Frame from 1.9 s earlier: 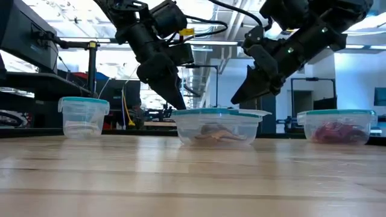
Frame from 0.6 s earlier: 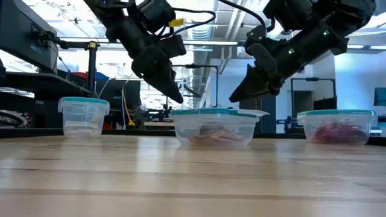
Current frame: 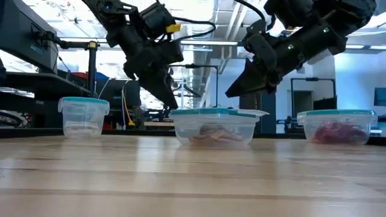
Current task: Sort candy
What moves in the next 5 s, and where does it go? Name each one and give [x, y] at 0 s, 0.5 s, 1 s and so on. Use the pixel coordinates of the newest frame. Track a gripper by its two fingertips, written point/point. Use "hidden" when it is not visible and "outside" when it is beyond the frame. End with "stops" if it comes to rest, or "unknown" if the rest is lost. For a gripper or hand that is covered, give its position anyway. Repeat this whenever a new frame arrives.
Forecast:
clear teal-lidded container with brown candy: [215, 127] [218, 127] [227, 127] [234, 127] [242, 127] [241, 127] [240, 127] [240, 127] [236, 127] [231, 127] [228, 127]
left gripper: [175, 110]/[178, 108] [182, 110]/[185, 108] [196, 88]/[200, 86] [202, 102]/[204, 99] [195, 90]/[198, 87] [187, 100]/[190, 98] [189, 124]/[192, 122] [194, 130]/[197, 128] [198, 122]/[201, 120] [201, 114]/[204, 111] [217, 88]/[220, 85]
right gripper: [226, 93]/[229, 97] [240, 108]/[244, 110] [224, 82]/[227, 85] [238, 102]/[242, 104] [226, 100]/[230, 102] [203, 103]/[207, 105] [198, 110]/[202, 112] [207, 110]/[212, 112] [227, 110]/[231, 112] [246, 110]/[250, 112] [234, 94]/[238, 96]

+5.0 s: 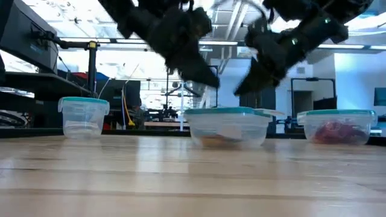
clear teal-lidded container with brown candy: [228, 127] [224, 127] [227, 128] [224, 128] [228, 128] [243, 128] [247, 128] [235, 128] [210, 127] [216, 127] [241, 127]
left gripper: [217, 88]/[220, 85] [196, 103]/[199, 100] [194, 113]/[198, 110] [184, 117]/[188, 114] [193, 126]/[196, 123] [205, 96]/[208, 93] [213, 98]/[216, 96] [214, 111]/[218, 108] [200, 93]/[204, 92] [190, 104]/[193, 102] [196, 109]/[200, 107]
right gripper: [234, 94]/[238, 96] [213, 106]/[217, 107] [210, 108]/[214, 110] [208, 108]/[212, 110] [207, 108]/[212, 110] [231, 93]/[235, 95] [250, 99]/[254, 101] [255, 108]/[259, 110] [250, 92]/[253, 94] [249, 103]/[253, 105] [251, 107]/[255, 109]

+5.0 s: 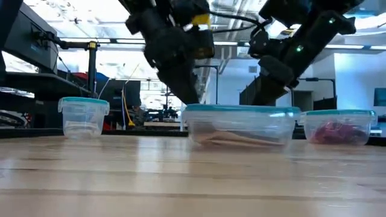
clear teal-lidded container with brown candy: [241, 127] [238, 128] [249, 127] [267, 128] [280, 128] [269, 128] [266, 128] [266, 128] [266, 128] [273, 128] [273, 128]
left gripper: [196, 109]/[200, 107] [186, 96]/[191, 93] [183, 114]/[188, 112] [204, 110]/[207, 108] [219, 109]/[222, 107] [218, 116]/[223, 112] [209, 124]/[213, 121] [208, 121]/[211, 119] [216, 125]/[219, 122] [206, 120]/[210, 117] [188, 94]/[192, 91]
right gripper: [251, 107]/[255, 109] [250, 77]/[255, 80] [266, 104]/[271, 107] [258, 104]/[263, 107] [252, 105]/[257, 108] [247, 106]/[251, 108] [242, 106]/[247, 108] [242, 105]/[247, 108] [240, 105]/[245, 108] [238, 96]/[243, 99] [240, 95]/[246, 98]

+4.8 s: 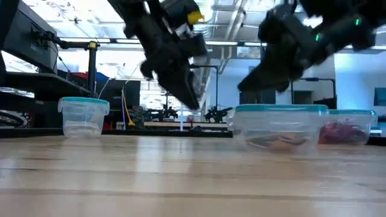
clear teal-lidded container with brown candy: [280, 128] [262, 128] [261, 128] [265, 129] stops
left gripper: [195, 110]/[199, 107] [177, 70]/[180, 67] [168, 60]/[171, 57] [161, 58]/[164, 55] [146, 58]/[149, 56] [134, 65]/[137, 63] [127, 68]/[129, 65] [119, 66]/[122, 63] [98, 102]/[101, 100] [89, 95]/[92, 92] [92, 61]/[94, 58]
right gripper: [238, 87]/[242, 91] [244, 106]/[250, 108] [253, 93]/[266, 101] [262, 72]/[283, 87] [278, 64]/[303, 84] [286, 75]/[314, 90] [291, 76]/[319, 91] [300, 66]/[324, 85] stops

